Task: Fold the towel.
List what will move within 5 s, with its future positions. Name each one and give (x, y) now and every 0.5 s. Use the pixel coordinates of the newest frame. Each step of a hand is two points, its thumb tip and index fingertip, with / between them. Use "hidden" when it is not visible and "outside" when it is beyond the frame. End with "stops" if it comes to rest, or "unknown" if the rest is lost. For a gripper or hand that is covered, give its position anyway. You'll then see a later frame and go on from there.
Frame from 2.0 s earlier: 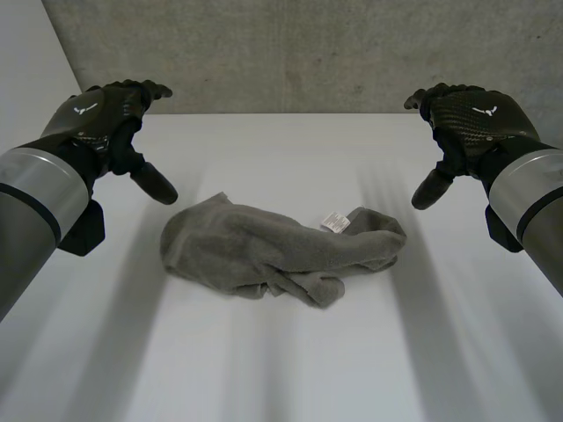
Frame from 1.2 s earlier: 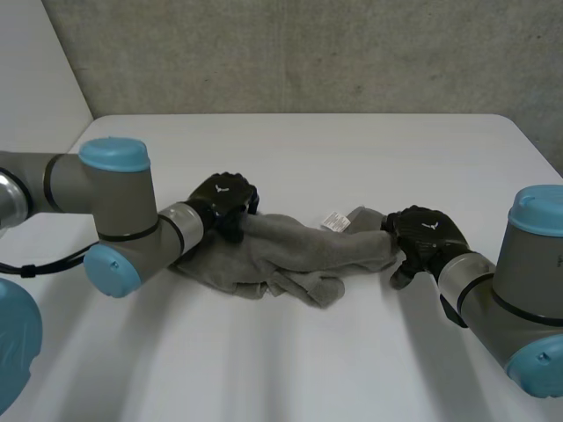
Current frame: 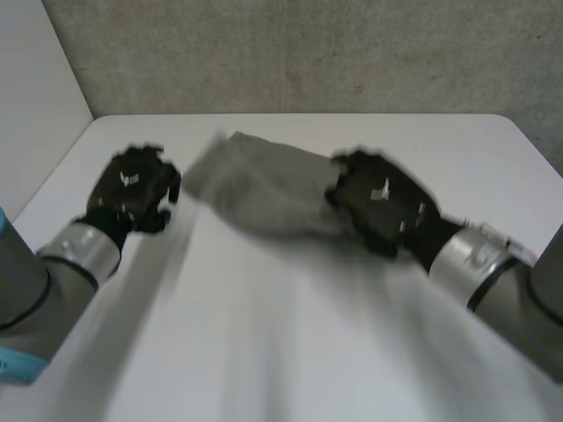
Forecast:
gray towel: (296, 198) (318, 220) (317, 222) (317, 222) (316, 225) (315, 229) (315, 229) (319, 207) (334, 130) (331, 187) (327, 213)
left robot hand: (166, 216)/(173, 200) (216, 245)/(243, 174) (251, 287)/(297, 236) (247, 299)/(292, 266) (243, 302)/(274, 285) (234, 283)/(250, 275) (220, 257)/(234, 245) (201, 226)/(213, 214) (165, 88)/(175, 65) (199, 204)/(217, 164) (250, 250)/(274, 210)
right robot hand: (352, 224)/(331, 199) (346, 290)/(329, 274) (387, 323)/(338, 254) (380, 330)/(330, 265) (365, 325)/(328, 282) (347, 312)/(331, 300) (351, 314)/(335, 301) (365, 256)/(350, 243) (411, 59)/(397, 39) (379, 198)/(362, 180) (361, 268)/(342, 250)

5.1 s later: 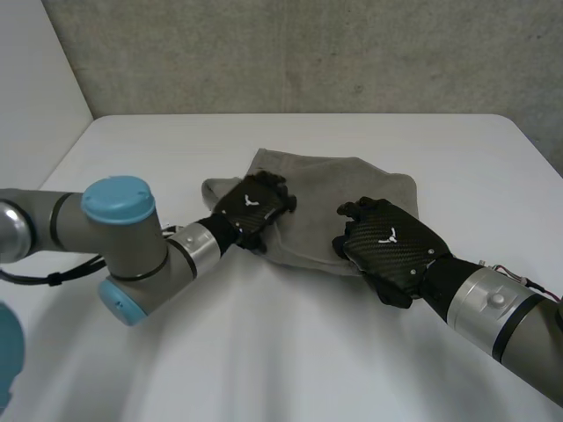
gray towel: (325, 215) (325, 215) (323, 217) (323, 218) (323, 218) (319, 221) (312, 225) (300, 226) (287, 231) (294, 245) (297, 246)
left robot hand: (263, 250)/(288, 212) (249, 255)/(268, 240) (235, 274)/(248, 266) (240, 244)/(255, 227) (240, 243)/(257, 224) (232, 255)/(248, 241) (216, 267)/(232, 257) (195, 256)/(209, 244) (188, 224)/(200, 208) (196, 280)/(208, 263) (193, 296)/(206, 276)
right robot hand: (360, 273)/(340, 254) (360, 273)/(340, 254) (360, 275)/(340, 257) (359, 278)/(340, 260) (361, 279)/(341, 261) (361, 279)/(341, 261) (361, 279)/(341, 261) (363, 279)/(344, 261) (374, 279)/(356, 262) (385, 276)/(368, 258) (402, 271)/(384, 253)

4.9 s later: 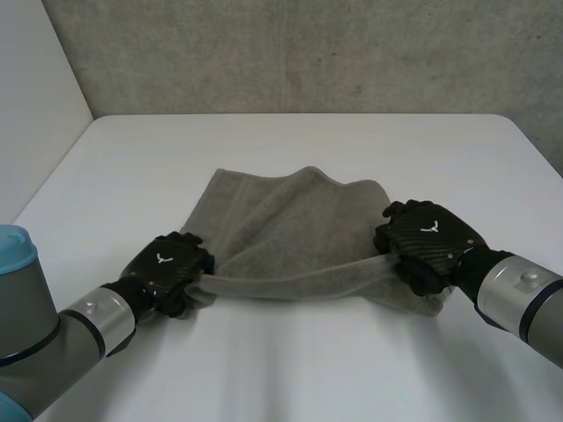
gray towel: (296, 245) (298, 251) (301, 248) (304, 270) (304, 270) (306, 272) (308, 273) stops
left robot hand: (194, 296)/(207, 275) (190, 295)/(201, 278) (165, 268)/(173, 256) (167, 276)/(177, 264) (168, 280)/(178, 267) (168, 281)/(178, 268) (169, 282)/(178, 269) (169, 283)/(179, 270) (165, 276)/(174, 263) (161, 269)/(170, 257) (162, 272)/(172, 259)
right robot hand: (398, 267)/(382, 251) (417, 287)/(392, 265) (430, 315)/(401, 263) (439, 310)/(390, 267) (391, 293)/(354, 266) (397, 305)/(365, 282) (403, 317)/(377, 297) (410, 330)/(388, 313) (430, 335)/(391, 299) (450, 341)/(393, 285) (413, 336)/(372, 306)

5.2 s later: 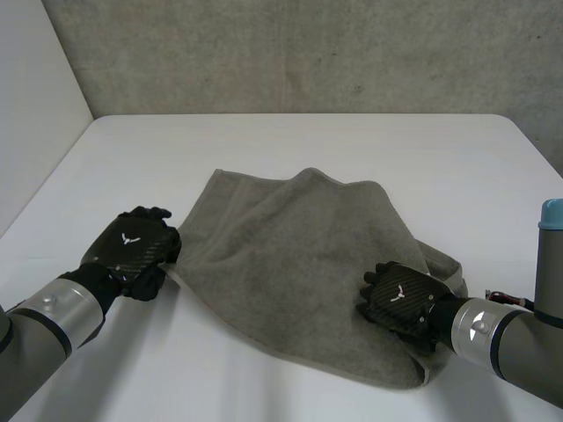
gray towel: (310, 275) (310, 275) (312, 275) (318, 202) (317, 181) (310, 226) (308, 223) (310, 221) (318, 226) (315, 243) (311, 245)
left robot hand: (163, 273)/(172, 260) (165, 275)/(174, 262) (162, 274)/(172, 261) (147, 186)/(157, 172) (148, 174)/(156, 160) (162, 251)/(171, 238) (160, 272)/(174, 246) (152, 277)/(162, 260) (140, 255)/(149, 242) (145, 245)/(156, 234) (162, 230)/(173, 218)
right robot hand: (398, 334)/(363, 315) (401, 335)/(377, 320) (439, 329)/(415, 310) (482, 162)/(463, 140) (488, 121)/(473, 102) (475, 234)/(461, 222) (496, 230)/(486, 221) (514, 226)/(506, 219) (525, 220)/(514, 214) (512, 221)/(498, 215) (488, 212)/(475, 202)

